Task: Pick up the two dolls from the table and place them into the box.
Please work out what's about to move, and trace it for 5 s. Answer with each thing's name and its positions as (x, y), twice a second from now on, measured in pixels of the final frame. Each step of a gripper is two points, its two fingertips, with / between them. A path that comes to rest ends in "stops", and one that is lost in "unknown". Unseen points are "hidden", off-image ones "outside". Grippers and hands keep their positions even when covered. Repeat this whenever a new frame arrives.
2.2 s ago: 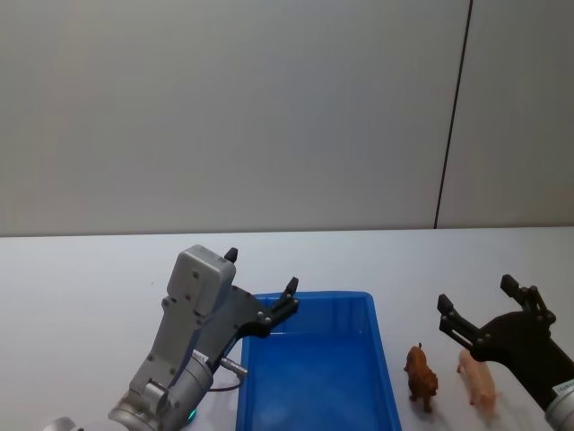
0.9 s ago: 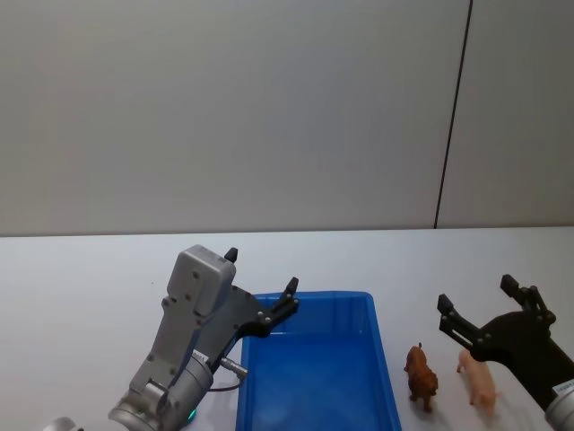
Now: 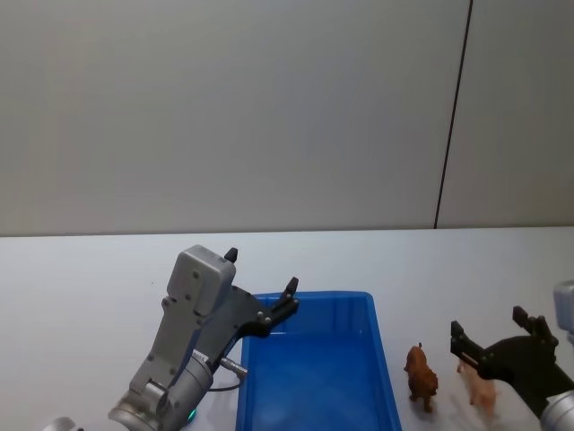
pink toy pig: (478, 378) (478, 378) (478, 378) (477, 372) (462, 338) (415, 308) (361, 340) (306, 386) stops
right gripper: (455, 323)/(517, 308) (453, 355)/(514, 341) (457, 378)/(505, 369) (465, 380)/(496, 374) (454, 350)/(481, 343) (408, 322)/(434, 313) (353, 327)/(389, 308) (298, 339)/(347, 309) (323, 341)/(377, 312) (373, 345)/(430, 317) (405, 361)/(462, 335)

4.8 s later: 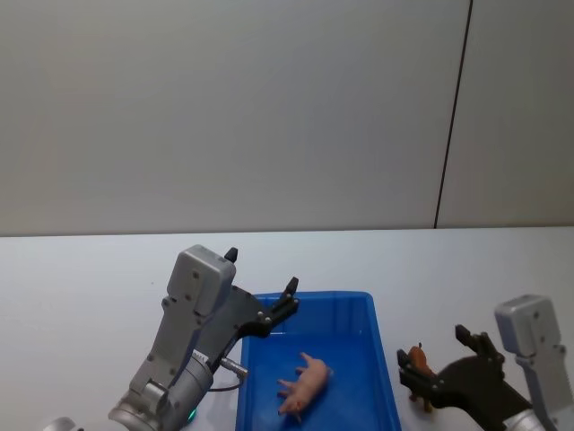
brown toy lion: (421, 375) (421, 375) (421, 375) (421, 360) (421, 341) (397, 361) (366, 392) (341, 417) stops
left gripper: (234, 250)/(295, 279) (234, 250)/(295, 279) (234, 250)/(295, 279) (234, 250)/(295, 279) (234, 250)/(295, 279) (234, 250)/(295, 279) (234, 250)/(295, 279) (232, 251)/(293, 280) (224, 255)/(285, 283) (215, 259)/(277, 287) (193, 284)/(254, 309)
right gripper: (401, 351)/(459, 327) (411, 375)/(466, 348) (406, 385)/(450, 360) (408, 370)/(443, 349) (410, 349)/(439, 333) (390, 338)/(425, 318) (364, 330)/(409, 303) (350, 323)/(404, 293) (385, 324)/(443, 300) (419, 326)/(481, 306) (435, 326)/(499, 309)

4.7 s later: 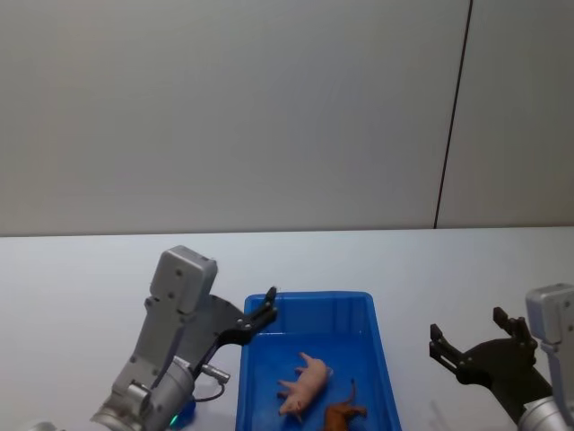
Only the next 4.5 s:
round blue toy: (177, 409) (177, 409) (177, 409) (174, 405) (172, 400) (169, 394) (180, 364) (224, 333) (256, 340) (269, 372)
left gripper: (212, 261)/(274, 288) (180, 300)/(240, 323) (148, 338)/(207, 357) (147, 355)/(193, 371) (153, 367)/(185, 380) (160, 379)/(177, 389) (171, 349)/(188, 358) (217, 317)/(235, 327) (255, 291)/(286, 312) (279, 271)/(326, 307)

